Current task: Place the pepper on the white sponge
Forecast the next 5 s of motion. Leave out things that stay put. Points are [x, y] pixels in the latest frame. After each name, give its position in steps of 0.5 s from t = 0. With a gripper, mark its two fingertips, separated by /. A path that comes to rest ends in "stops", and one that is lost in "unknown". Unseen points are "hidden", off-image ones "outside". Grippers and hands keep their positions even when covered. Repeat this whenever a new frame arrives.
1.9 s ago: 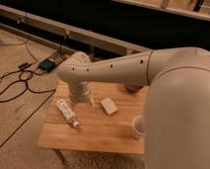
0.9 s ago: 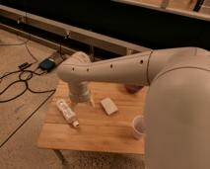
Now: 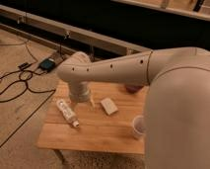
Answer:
dark red pepper: hidden hidden hidden hidden hidden [151, 111] [151, 111] [151, 111] [151, 111] [150, 110] [148, 107]
robot's right gripper: [74, 112]/[95, 110] [74, 112]/[95, 110] [85, 103]/[103, 102] [101, 96]/[118, 98] [113, 96]/[129, 99] [125, 99]/[140, 104] [135, 102]/[151, 109] [140, 105]/[156, 113] [142, 106]/[157, 114] [144, 108]/[156, 115] [148, 108]/[150, 108]

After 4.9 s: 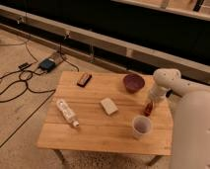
dark red pepper: [149, 108] [145, 103] [129, 97] [117, 98] [113, 102] [110, 104] [109, 104] stops
robot's right gripper: [148, 108]/[151, 110] [143, 102]/[144, 103] [128, 96]/[129, 97] [116, 98]/[117, 98] [111, 102]/[112, 102] [108, 104]/[110, 104] [102, 105]/[114, 104] [100, 104]/[116, 103] [101, 103]/[117, 101] [105, 97]/[121, 96] [108, 94]/[125, 93]

